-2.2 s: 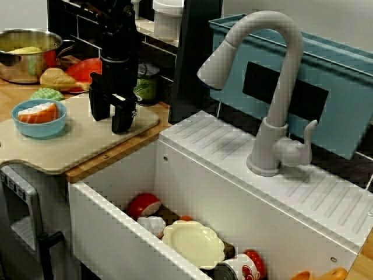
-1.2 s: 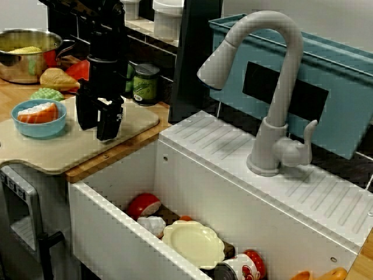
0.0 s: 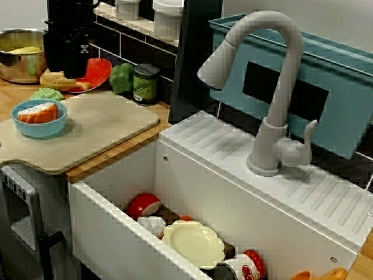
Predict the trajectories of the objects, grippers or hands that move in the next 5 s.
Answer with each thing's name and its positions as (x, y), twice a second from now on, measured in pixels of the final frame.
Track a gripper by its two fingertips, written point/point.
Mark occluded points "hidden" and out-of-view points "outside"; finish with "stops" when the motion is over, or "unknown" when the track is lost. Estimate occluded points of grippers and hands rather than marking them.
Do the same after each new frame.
orange and white toy sushi: (38, 114) (38, 114) (38, 114) (38, 114) (38, 114) (38, 114) (38, 114) (38, 114) (41, 113) (45, 113) (51, 114)
light blue bowl: (39, 118) (39, 118) (39, 118) (39, 118) (39, 118) (39, 118) (39, 118) (39, 118) (42, 117) (46, 116) (54, 118)
black robot gripper: (55, 70)/(73, 78) (40, 88)/(59, 98) (33, 102)/(52, 113) (36, 107)/(55, 119) (33, 105)/(52, 116) (31, 102)/(50, 113) (31, 102)/(50, 114) (33, 105)/(51, 118) (34, 109)/(53, 120) (37, 112)/(55, 123) (44, 114)/(60, 125)

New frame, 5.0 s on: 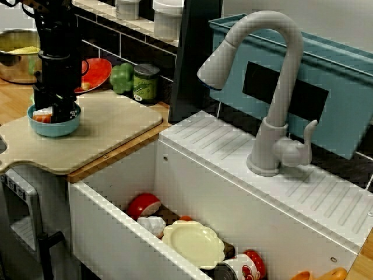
orange and white toy sushi: (51, 114) (46, 108) (47, 86) (57, 65) (70, 72) (80, 83) (83, 107) (83, 106) stops
black robot gripper: (44, 114)/(60, 125) (40, 108)/(56, 120) (41, 89)/(57, 99) (52, 68)/(68, 77) (62, 76)/(82, 83) (71, 86)/(93, 94) (72, 107)/(99, 118) (67, 104)/(94, 114) (64, 100)/(89, 106) (59, 97)/(83, 98) (47, 83)/(69, 83)

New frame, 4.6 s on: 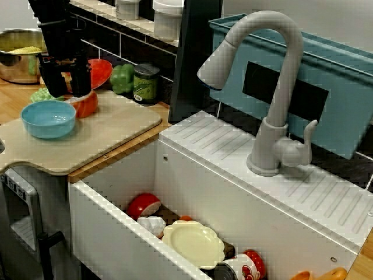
light blue bowl: (48, 120) (48, 120) (48, 120) (48, 120) (48, 120) (48, 120) (48, 120) (48, 120) (48, 121) (47, 121) (44, 94)
black robot gripper: (57, 96)/(81, 96) (45, 83)/(66, 84) (31, 83)/(50, 87) (25, 91)/(43, 97) (22, 94)/(39, 100) (20, 98)/(38, 105) (19, 106)/(39, 113) (24, 112)/(44, 120) (28, 116)/(39, 121) (30, 117)/(37, 119) (29, 90)/(35, 93)

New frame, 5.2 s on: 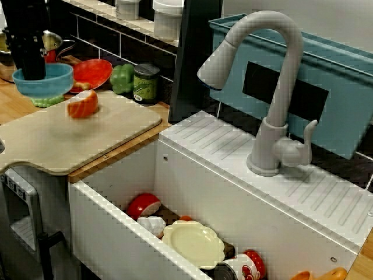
light blue bowl: (43, 80) (43, 59) (45, 37) (40, 23) (38, 18) (48, 51) (61, 79) (64, 94) (66, 108) (68, 112) (69, 119)
black robot gripper: (28, 78)/(34, 80) (27, 55)/(33, 57) (30, 32)/(36, 34) (24, 16)/(30, 18) (22, 11)/(28, 13) (32, 46)/(39, 48) (45, 75)/(51, 78) (47, 91)/(54, 93) (50, 104)/(57, 107) (52, 107)/(58, 109) (53, 111)/(60, 113)

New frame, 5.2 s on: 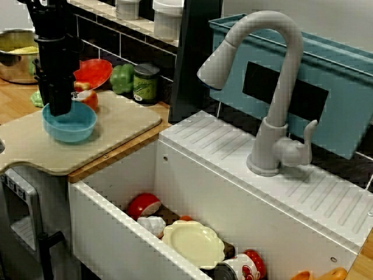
black robot gripper: (54, 113)/(61, 115) (45, 111)/(62, 118) (38, 106)/(58, 115) (23, 94)/(43, 101) (1, 86)/(20, 94) (4, 96)/(24, 104) (8, 105)/(29, 114) (13, 113)/(32, 121) (19, 115)/(28, 118) (26, 120)/(32, 122) (39, 124)/(45, 127)

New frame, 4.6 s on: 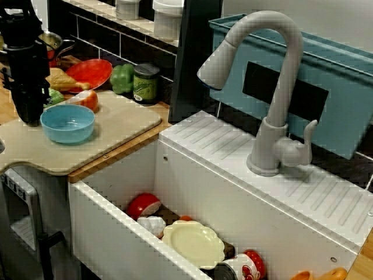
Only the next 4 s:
light blue bowl: (68, 124) (73, 125) (87, 131) (109, 139) (132, 224) stops
black robot gripper: (27, 122)/(33, 124) (43, 124)/(48, 126) (61, 122)/(66, 124) (80, 128)/(86, 131) (91, 134)/(97, 136) (86, 131)/(93, 133) (68, 119)/(83, 123) (51, 107)/(72, 113) (39, 94)/(61, 99)

